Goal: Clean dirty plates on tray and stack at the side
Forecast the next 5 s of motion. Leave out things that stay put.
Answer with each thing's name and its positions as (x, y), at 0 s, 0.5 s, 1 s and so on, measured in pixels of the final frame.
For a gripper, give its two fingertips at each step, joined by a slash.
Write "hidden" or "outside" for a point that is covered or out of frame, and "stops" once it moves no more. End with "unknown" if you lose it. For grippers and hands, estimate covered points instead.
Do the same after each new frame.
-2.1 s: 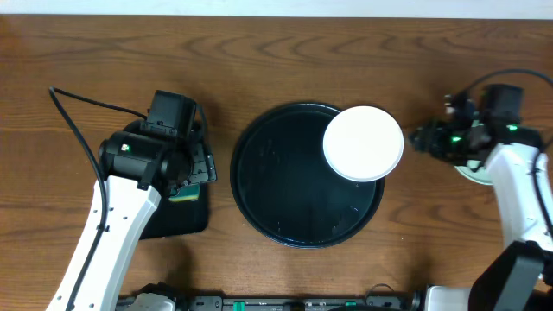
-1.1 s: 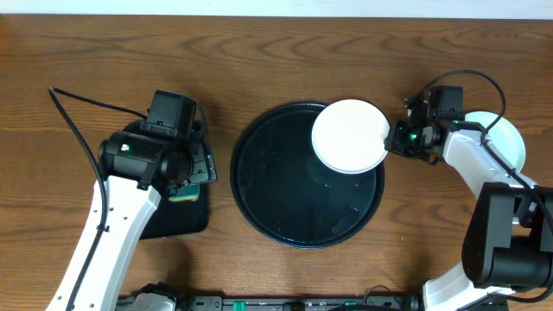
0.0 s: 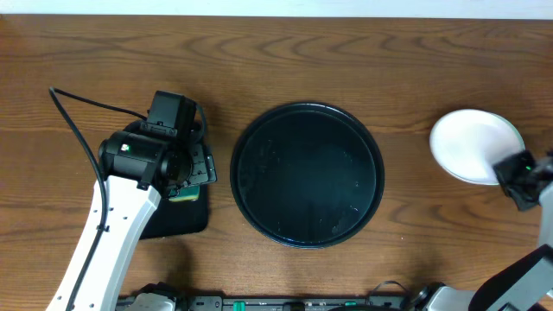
white plate: (475, 146) (485, 147) stops
robot's left gripper: (166, 176)/(204, 169) (166, 176)/(204, 168) (167, 172)/(205, 165) (149, 169)/(189, 160) (101, 218)/(147, 208) (92, 244)/(139, 234) (93, 247)/(139, 236) (88, 219)/(134, 208) (96, 173)/(129, 160) (117, 177)/(141, 164) (131, 187)/(155, 172)
robot's right gripper: (504, 179)/(504, 179) (524, 193)/(524, 193) (505, 168)/(506, 171) (440, 124)/(449, 128) (371, 123)/(411, 116) (372, 127)/(414, 121) stops

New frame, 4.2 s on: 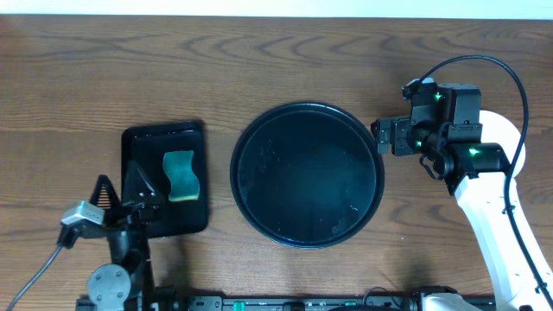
robot's left gripper: (105, 177)/(132, 164) (122, 180)/(145, 166) (132, 186)/(157, 172) stops
robot's right gripper: (373, 127)/(414, 121) (372, 127)/(414, 121) (372, 127)/(414, 121) (372, 127)/(414, 121) (373, 127)/(414, 121) (387, 129)/(435, 121) (423, 169)/(488, 154) (451, 243)/(530, 227) (421, 192)/(491, 174) (395, 180)/(452, 164) (387, 175)/(435, 166)

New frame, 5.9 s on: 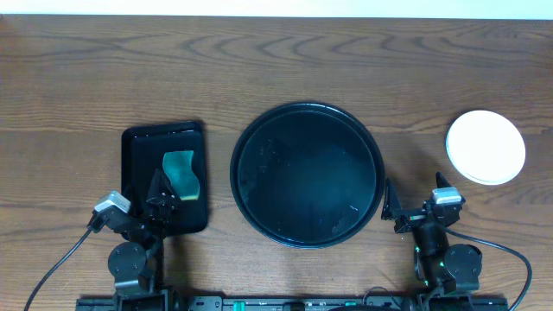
robot's left gripper: (132, 186)/(158, 172) (132, 186)/(158, 172) (127, 184)/(162, 175) (129, 183)/(167, 181) (127, 182)/(166, 179) (129, 183)/(167, 182) (126, 180)/(166, 178) stops

